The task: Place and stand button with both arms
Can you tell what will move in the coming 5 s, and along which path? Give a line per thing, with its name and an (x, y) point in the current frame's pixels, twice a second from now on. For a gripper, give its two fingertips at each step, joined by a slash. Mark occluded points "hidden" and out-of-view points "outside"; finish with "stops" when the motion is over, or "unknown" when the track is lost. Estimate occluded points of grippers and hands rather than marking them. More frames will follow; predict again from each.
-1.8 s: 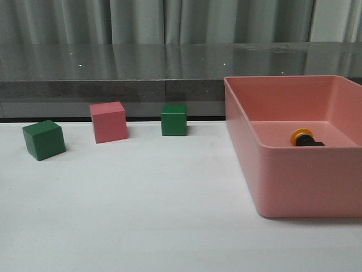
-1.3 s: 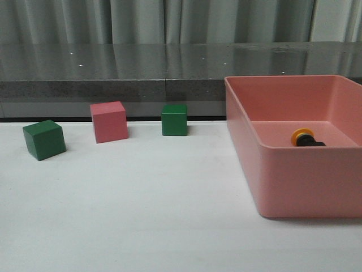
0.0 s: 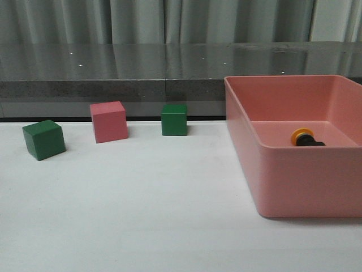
yellow-capped push button: (309, 144) (309, 144) (309, 145) (308, 146) (308, 147) (289, 72) (212, 50) (137, 113) (130, 172) (132, 177) (132, 178)
robot's right gripper: outside (345, 51)/outside (303, 115)/(344, 118) (295, 149)/(334, 151) (302, 155)/(326, 157) (300, 72)/(325, 73) (202, 32)/(218, 31) (141, 125)/(151, 115) (136, 182)/(142, 167) (138, 189)/(144, 173) (137, 192)/(145, 170)

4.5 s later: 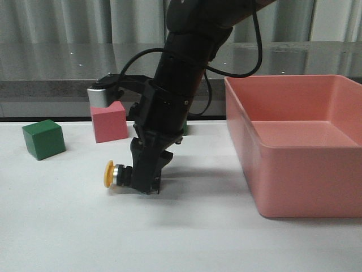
robot's right gripper: (138, 189)/(144, 173) (137, 192)/(145, 170) (149, 91)/(159, 76) outside outside outside stops

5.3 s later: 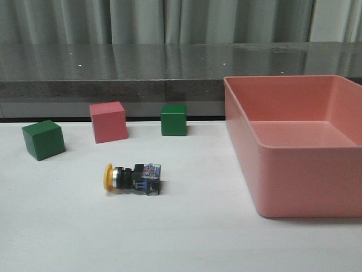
robot's left gripper: outside outside outside outside (25, 23)/(31, 29) (59, 49)/(75, 58) (113, 119)/(119, 132) (115, 152)/(115, 171) (118, 170)/(118, 191) (124, 170)/(123, 193) (124, 175)/(123, 187)

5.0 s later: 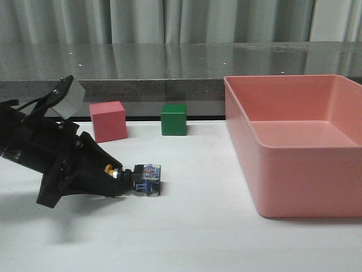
yellow-capped push button: (133, 179) (114, 121) (74, 41) (57, 54) (66, 113) (71, 149) (72, 162) (73, 168) (72, 171) (73, 171) (76, 169)
robot's left gripper: (124, 175)/(123, 187) (102, 118)/(102, 127) (51, 25)/(51, 31) (25, 31)/(20, 40) (58, 98)/(52, 111) (68, 125)/(64, 138) (65, 142)/(59, 156) (65, 146)/(59, 161) (65, 151)/(59, 165) (66, 149)/(58, 169) (70, 148)/(59, 175)

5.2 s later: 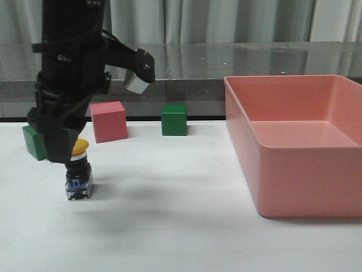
robot's left gripper: (69, 132)/(59, 159) (21, 77)/(14, 99) outside outside stops

